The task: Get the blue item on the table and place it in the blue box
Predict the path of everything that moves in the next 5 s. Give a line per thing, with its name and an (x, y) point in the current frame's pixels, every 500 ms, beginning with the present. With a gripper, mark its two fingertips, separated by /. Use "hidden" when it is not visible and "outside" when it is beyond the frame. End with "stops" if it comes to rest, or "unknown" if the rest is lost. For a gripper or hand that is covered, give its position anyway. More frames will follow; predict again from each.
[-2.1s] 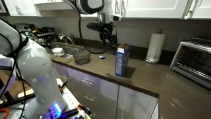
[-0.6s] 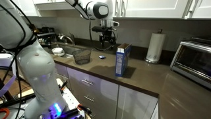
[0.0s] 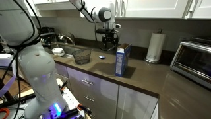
small blue packet: (102, 57) (102, 57) (102, 57) (102, 57) (102, 57) (102, 57) (103, 57) (103, 57) (101, 58) (100, 58) (98, 54)
gripper: (114, 50)/(106, 48) (113, 50)/(105, 49) (108, 53)/(101, 52) (109, 55)/(102, 54) (108, 55)/(101, 54) (107, 57)/(100, 55) (106, 59)/(100, 57) (104, 58)/(102, 57) (102, 58)/(102, 58) (101, 60)/(100, 60) (99, 57)/(99, 57)

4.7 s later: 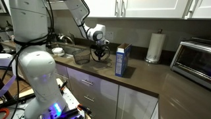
small blue packet: (99, 59) (98, 51) (98, 44) (101, 38) (106, 37) (111, 36) (113, 35) (117, 33) (122, 35) (126, 37) (127, 39)
gripper: (100, 60)/(99, 60) (99, 55)/(98, 55) (98, 47)/(97, 47) (101, 42)/(101, 42) (106, 39)/(106, 39) (110, 38)/(110, 38) (113, 38)/(112, 38) (116, 36)/(115, 36) (120, 39)/(120, 38) (126, 41)/(125, 40) (126, 41)/(121, 39)

